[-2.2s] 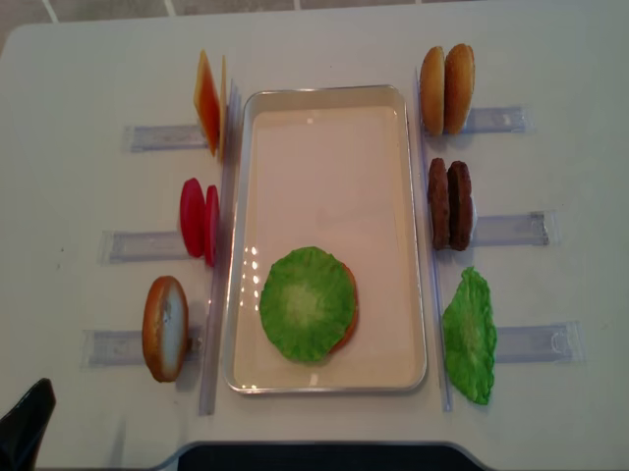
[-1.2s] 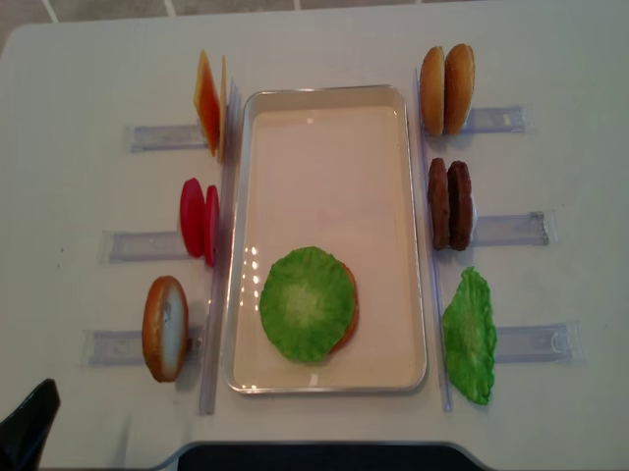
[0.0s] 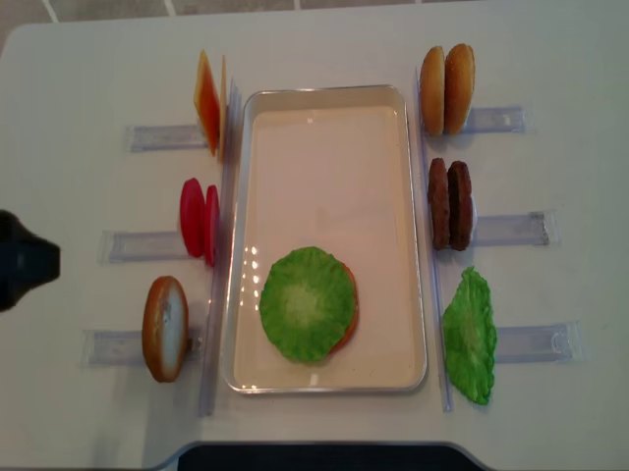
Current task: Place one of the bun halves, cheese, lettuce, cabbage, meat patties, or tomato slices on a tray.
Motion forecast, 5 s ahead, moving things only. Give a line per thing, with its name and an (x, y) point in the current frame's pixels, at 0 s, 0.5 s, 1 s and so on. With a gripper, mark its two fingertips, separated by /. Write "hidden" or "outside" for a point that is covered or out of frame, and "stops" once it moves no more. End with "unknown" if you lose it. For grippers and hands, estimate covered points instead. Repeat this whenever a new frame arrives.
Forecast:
black robot gripper: (0, 261)/(58, 259) (7, 204)/(74, 203) (18, 202)/(82, 202) (25, 181)/(88, 179) (37, 151)/(98, 150) (99, 157)/(159, 159) (160, 182)/(219, 188) (181, 200)/(238, 208) (186, 211)/(242, 219) (189, 218)/(243, 227) (190, 222)/(240, 231)

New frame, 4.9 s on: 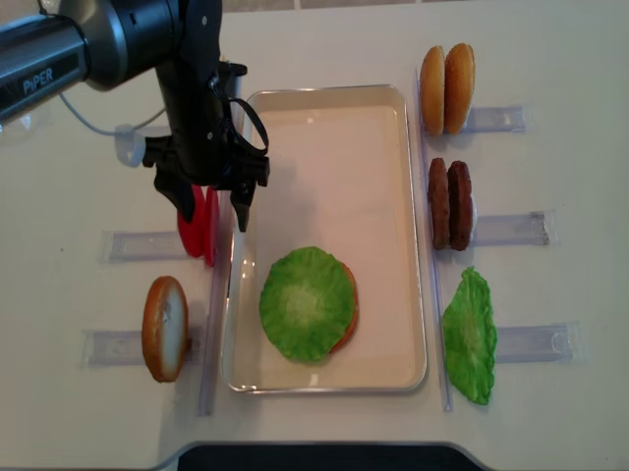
red tomato slice: (211, 226) (211, 226) (209, 225) (209, 223) (213, 217) (226, 212) (251, 208) (286, 241) (306, 281) (312, 280) (320, 285)
black robot gripper: (189, 222)/(243, 232) (199, 222)/(227, 228) (203, 221)/(214, 224) (204, 219)/(215, 223) (205, 214)/(216, 217) (213, 208)/(223, 210) (236, 206)/(246, 205) (269, 239)/(277, 237) (287, 283)/(295, 280) (294, 285)/(301, 281) (302, 289)/(309, 285)

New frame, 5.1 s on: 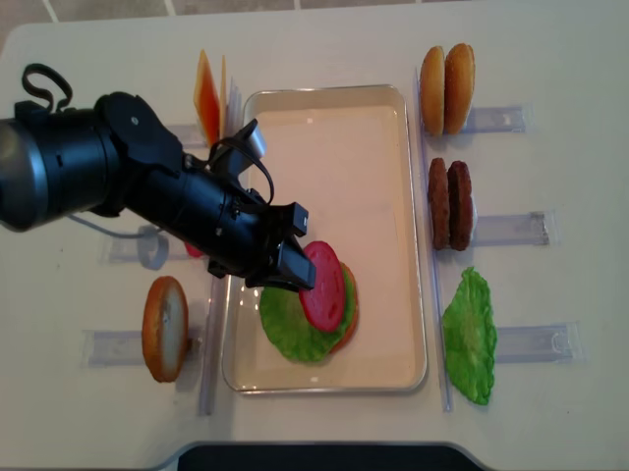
red tomato slice: (321, 287) (323, 284) (324, 290) (321, 294) (317, 298) (312, 301) stops
black robot gripper: (304, 290)/(311, 287) (305, 289)/(313, 284) (306, 294)/(313, 289) (283, 291)/(302, 286) (255, 287)/(289, 281) (228, 282)/(275, 277) (174, 259)/(226, 253) (113, 230)/(169, 225) (53, 201)/(111, 197) (28, 194)/(83, 189) (0, 233)/(34, 229)

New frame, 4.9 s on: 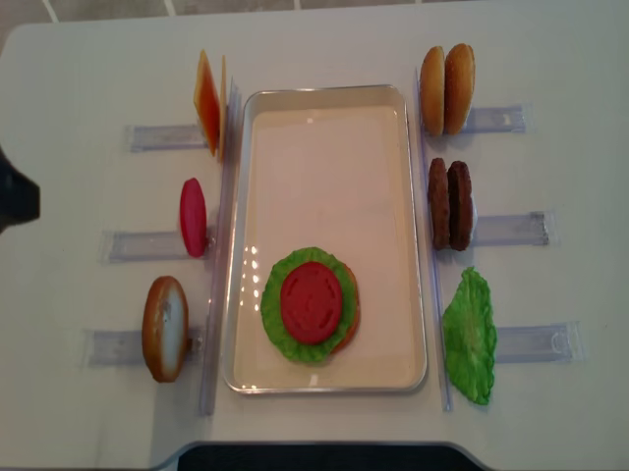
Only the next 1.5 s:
black robot gripper: (0, 214)/(37, 210) (0, 331)/(17, 325) (0, 403)/(14, 398) (0, 399)/(46, 395)

